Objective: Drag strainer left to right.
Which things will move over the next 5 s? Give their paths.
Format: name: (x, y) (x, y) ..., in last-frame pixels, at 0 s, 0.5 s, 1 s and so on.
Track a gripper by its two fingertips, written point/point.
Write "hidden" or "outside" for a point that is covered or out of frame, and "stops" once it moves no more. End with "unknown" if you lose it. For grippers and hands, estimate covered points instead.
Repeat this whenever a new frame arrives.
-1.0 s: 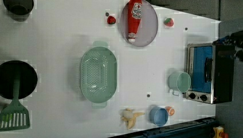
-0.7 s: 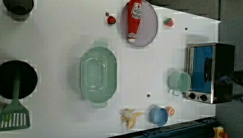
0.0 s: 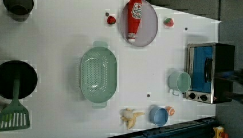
green oval strainer: (98, 75) (98, 75) (98, 75) (98, 75) (102, 76) (110, 76) (117, 75) (129, 74) (144, 72) (154, 72) (159, 72)
black robot gripper: (215, 75)/(223, 95) (137, 84)/(149, 103) (101, 84)/(109, 105) (97, 81)/(102, 100) (106, 70)/(107, 88) (113, 70)/(114, 87) (120, 69)/(121, 87) (131, 68)/(132, 85) (145, 66)/(146, 82) (155, 66)/(155, 82) (160, 66)/(161, 81)

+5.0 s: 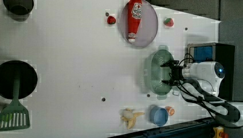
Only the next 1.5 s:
black robot gripper: (160, 66)/(161, 81) (180, 70)/(184, 85) (202, 73)/(209, 89) (224, 76)/(234, 93)

